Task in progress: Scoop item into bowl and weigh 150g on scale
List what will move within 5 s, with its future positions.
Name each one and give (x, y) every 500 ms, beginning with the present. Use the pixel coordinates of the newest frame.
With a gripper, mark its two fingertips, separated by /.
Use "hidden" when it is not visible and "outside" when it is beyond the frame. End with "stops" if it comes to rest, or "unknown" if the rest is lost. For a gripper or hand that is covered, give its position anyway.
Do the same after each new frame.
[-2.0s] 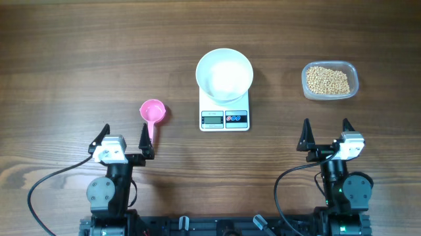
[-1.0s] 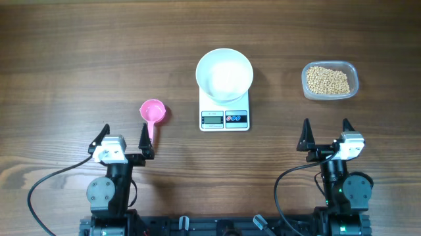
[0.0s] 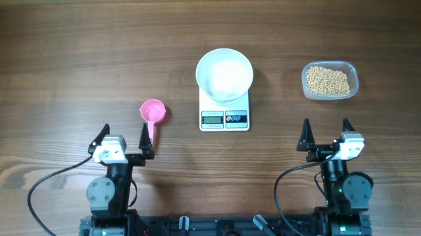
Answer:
robot's left gripper: (109, 125)/(144, 125) (107, 118)/(145, 121) (89, 112)/(134, 116) (101, 82)/(141, 88) (107, 107)/(138, 94) (125, 124)/(148, 106) (128, 126)/(148, 107) (137, 135)/(157, 120) (155, 135)/(170, 126) (155, 129)/(170, 122) (159, 132)/(170, 126)

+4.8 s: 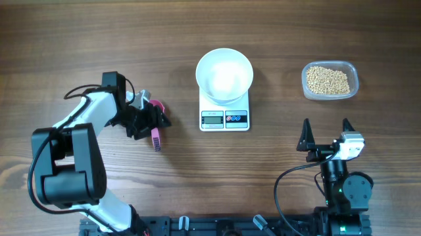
pink plastic scoop: (153, 119) (154, 118) (154, 113) (148, 83) (148, 55) (145, 15) (177, 4) (219, 1) (242, 0) (253, 1) (262, 1)
robot's left gripper: (157, 132)/(171, 125) (160, 131)/(167, 127) (165, 127)/(165, 127) (163, 100)/(163, 100) (165, 62)/(165, 62) (164, 20)/(164, 20) outside outside outside outside outside
robot's right gripper: (307, 120)/(343, 119) (307, 120)/(343, 119) (307, 120)/(343, 119) (307, 120)/(343, 119) (304, 119)/(334, 117) (374, 115)/(377, 110) (335, 37)/(365, 36) (298, 8)/(299, 15) (295, 11)/(290, 20) stops

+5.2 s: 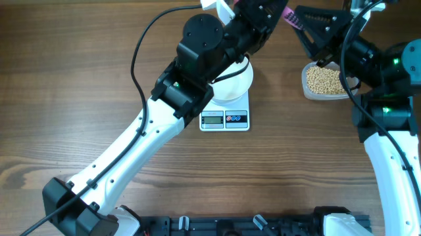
pink plastic scoop: (262, 1) (263, 1) (264, 1) (265, 1) (312, 0) (346, 16) (346, 43) (343, 52) (347, 50) (349, 45) (347, 47)
robot's left gripper: outside outside outside (284, 7)/outside (273, 30)/(296, 8) (207, 64)/(239, 51) (153, 56)/(183, 36) (154, 61)/(155, 61) (177, 83)/(178, 83) (223, 107)/(223, 107) (225, 110)/(225, 110)
robot's right gripper: (295, 12)/(291, 18) (291, 14)/(287, 20) (289, 17)/(288, 19) (288, 18)/(288, 18) (317, 6)/(317, 6) (361, 26)/(361, 26) (354, 62)/(354, 62) (353, 60)/(354, 60) (356, 59)/(356, 59) stops

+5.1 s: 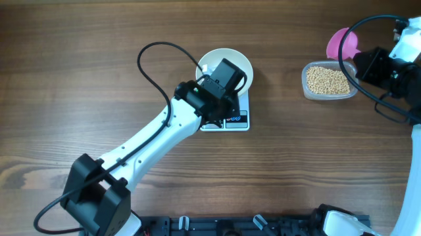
robot's left gripper: (228, 107)/(228, 107) (220, 116)/(220, 116) (227, 123)/(227, 123) (232, 115)/(232, 116) (232, 117)/(232, 117) (231, 114)/(231, 114) (231, 116)/(231, 116) stops

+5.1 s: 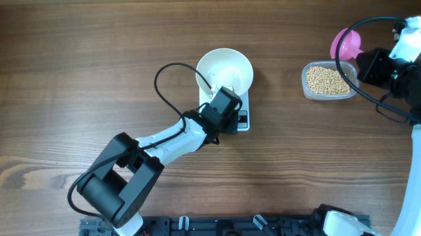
pink plastic scoop: (350, 47) (350, 47) (350, 47) (350, 48) (350, 48) (349, 50) (349, 52) (350, 51) (349, 51) (345, 54) (345, 52)
robot's left gripper: (229, 118)/(229, 118) (229, 118)/(229, 118) (229, 118)/(229, 118) (229, 118)/(229, 118) (229, 118)/(229, 118) (224, 117)/(225, 118) (183, 93)/(217, 93) (147, 89)/(181, 81) (134, 97)/(168, 87) stops

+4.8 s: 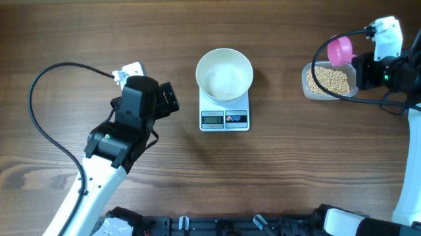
pink plastic scoop: (345, 53) (346, 50) (345, 39) (345, 41) (345, 40) (348, 34) (351, 27) (353, 18) (346, 33) stops
robot's left gripper: (134, 97)/(168, 87) (134, 97)/(168, 87) (134, 97)/(168, 87) (134, 97)/(168, 87) (134, 97)/(168, 87) (134, 97)/(168, 87) (134, 97)/(168, 87) (134, 96)/(168, 86) (170, 97)/(201, 96) (175, 112)/(205, 119) (179, 112)/(210, 121)
robot's right gripper: (354, 61)/(354, 61) (356, 57)/(356, 56) (355, 48)/(355, 48) (354, 49)/(355, 49) (355, 49)/(355, 49) (357, 43)/(357, 43) (360, 36)/(360, 36) (362, 28)/(363, 28) (356, 43)/(356, 43) stops

